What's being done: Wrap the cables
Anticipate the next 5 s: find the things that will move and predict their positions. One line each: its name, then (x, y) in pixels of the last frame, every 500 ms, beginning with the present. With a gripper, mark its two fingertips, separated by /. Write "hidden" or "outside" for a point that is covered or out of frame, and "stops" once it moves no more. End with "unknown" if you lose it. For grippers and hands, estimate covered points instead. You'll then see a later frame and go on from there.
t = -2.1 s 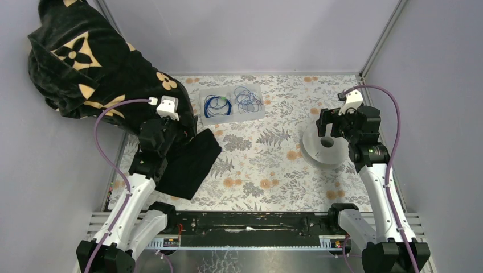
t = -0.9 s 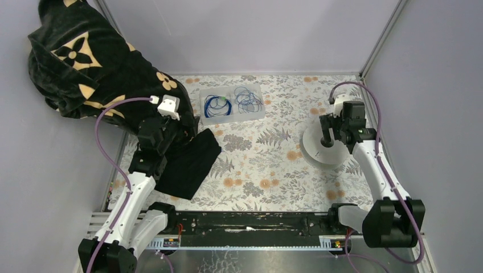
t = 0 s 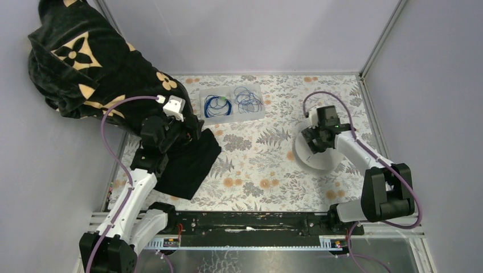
white round spool: (318, 149) (291, 161) stops
thin tangled blue cable: (248, 100) (248, 100) (248, 100) (248, 100) (248, 100) (248, 101) (248, 94) (245, 111) (240, 152) (243, 164) (246, 165)
robot's left gripper: (184, 113)/(205, 120) (188, 115)/(207, 123) (198, 117)/(214, 129) (224, 103)/(238, 115) (242, 99)/(254, 109) (243, 101)/(250, 107) (246, 97)/(246, 97) (236, 58)/(236, 58) (235, 129)/(236, 129) (233, 151)/(237, 163) (239, 162)/(242, 172)
robot's right gripper: (316, 148)/(334, 138) (288, 162)/(301, 147) (289, 156)/(303, 140) (291, 143)/(307, 130) (295, 142)/(313, 130) (296, 142)/(313, 131) (296, 142)/(313, 130) (297, 124)/(315, 111) (285, 126)/(299, 111) (279, 140)/(291, 126) (279, 143)/(291, 130)

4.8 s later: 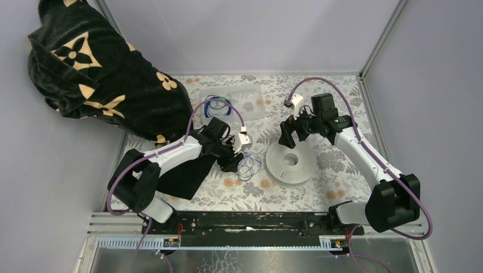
thin tangled blue cable: (246, 165) (247, 165) (248, 160) (251, 146) (251, 144) (248, 140) (242, 116) (276, 111) (276, 114) (269, 122) (267, 116)
robot's left gripper: (235, 161)/(238, 172) (242, 165)/(244, 170) (244, 168)/(244, 168) (244, 121)/(244, 121) (246, 110)/(246, 110) (243, 97)/(243, 97) (209, 73)/(209, 73) (206, 78)/(212, 81) (230, 89)/(238, 104) (253, 109)/(259, 126) (255, 114)/(261, 126)
robot's right gripper: (279, 142)/(291, 129) (279, 143)/(291, 130) (278, 143)/(290, 131) (262, 130)/(268, 117) (256, 138)/(260, 125) (250, 137)/(253, 131) (263, 95)/(263, 95) (282, 71)/(282, 71) (280, 77)/(280, 77) stops

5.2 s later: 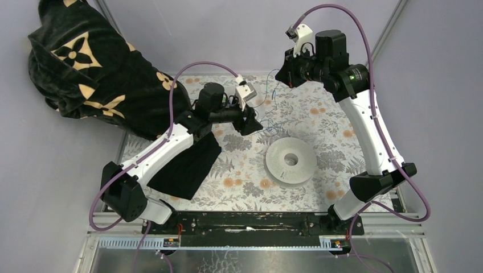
thin tangled blue cable: (268, 112) (269, 119) (268, 120) (281, 111) (291, 108) (280, 129) (273, 132) (267, 132) stops
robot's left gripper: (257, 116)/(264, 127) (256, 115)/(262, 122) (261, 123)/(261, 123) (205, 123)/(205, 123) (178, 146)/(178, 146) (187, 138)/(192, 153) (241, 102)/(247, 113) (262, 102)/(263, 102) (260, 105)/(262, 108) (262, 110)/(262, 110) (257, 102)/(257, 102)
robot's right gripper: (276, 77)/(276, 77) (276, 80)/(276, 80) (278, 80)/(278, 80) (316, 61)/(316, 61) (309, 64)/(309, 64) (277, 95)/(277, 95) (264, 103)/(264, 103) (262, 110)/(262, 110) (262, 111)/(262, 111) (263, 110)/(263, 110) (255, 109)/(256, 108)

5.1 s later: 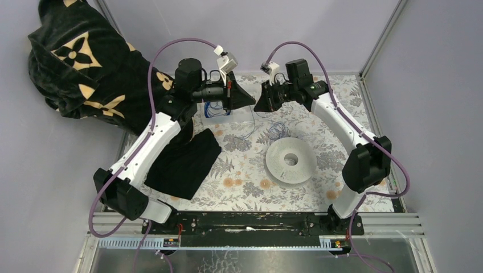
thin tangled blue cable: (266, 129) (255, 135) (240, 141) (240, 141) (240, 141) (249, 117) (260, 90) (248, 114) (226, 123) (217, 124) (216, 115)
robot's left gripper: (256, 101)/(256, 101) (236, 79)/(236, 79) (234, 77)/(234, 77) (234, 74)/(234, 74) (234, 75)/(234, 75) (223, 70)/(223, 70) (197, 55)/(197, 55) (201, 63)/(201, 63) (205, 74)/(205, 74) (204, 73)/(204, 73) (192, 67)/(192, 67)
robot's right gripper: (255, 109)/(255, 109) (259, 114)/(260, 113) (253, 129)/(258, 122) (236, 139)/(239, 134) (232, 137)/(234, 134) (236, 128)/(236, 128) (271, 80)/(271, 80) (266, 116)/(273, 111) (249, 136)/(256, 128) (241, 155)/(244, 146) (253, 133)/(253, 133)

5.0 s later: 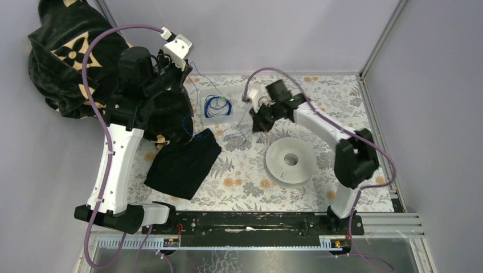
thin tangled blue cable: (215, 118) (226, 90) (233, 130) (238, 136) (238, 137) (238, 137) (241, 133) (236, 133) stops
robot's left gripper: (191, 67)/(191, 67) (180, 94)/(180, 94) (196, 150)/(196, 150) (205, 129)/(208, 140) (238, 116)/(242, 130) (249, 121)/(252, 129) (251, 124)/(251, 124) (256, 93)/(256, 93) stops
robot's right gripper: (254, 131)/(254, 131) (303, 62)/(303, 62) (289, 108)/(289, 108) (282, 116)/(282, 116) (280, 117)/(280, 117) (281, 120)/(281, 120) (295, 105)/(295, 105) (286, 112)/(301, 102) (265, 128)/(274, 121) (255, 131)/(265, 125) (250, 125)/(259, 122)

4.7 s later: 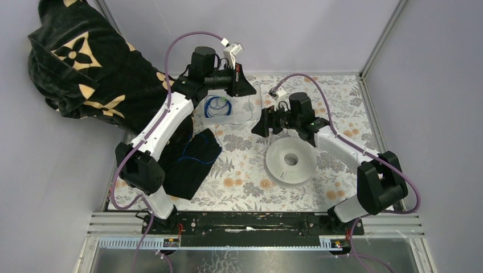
thin tangled blue cable: (237, 133) (236, 133) (235, 129) (237, 107) (245, 100) (251, 100) (234, 104) (194, 118) (216, 123) (225, 121) (227, 122)
robot's left gripper: (256, 90)/(256, 90) (256, 93)/(256, 93) (251, 93)/(251, 93) (199, 70)/(199, 70) (191, 69)/(191, 69) (197, 71)/(197, 71) (191, 59)/(191, 59) (156, 48)/(156, 48) (211, 52)/(211, 52) (218, 47)/(218, 47) (221, 50)/(221, 50)
robot's right gripper: (252, 130)/(262, 125) (252, 124)/(257, 123) (262, 122)/(262, 122) (315, 97)/(315, 97) (339, 84)/(339, 84) (358, 83)/(358, 83) (388, 94)/(391, 93) (370, 100)/(378, 97) (272, 107)/(280, 97) (237, 131)/(242, 124) (222, 128)/(227, 120)

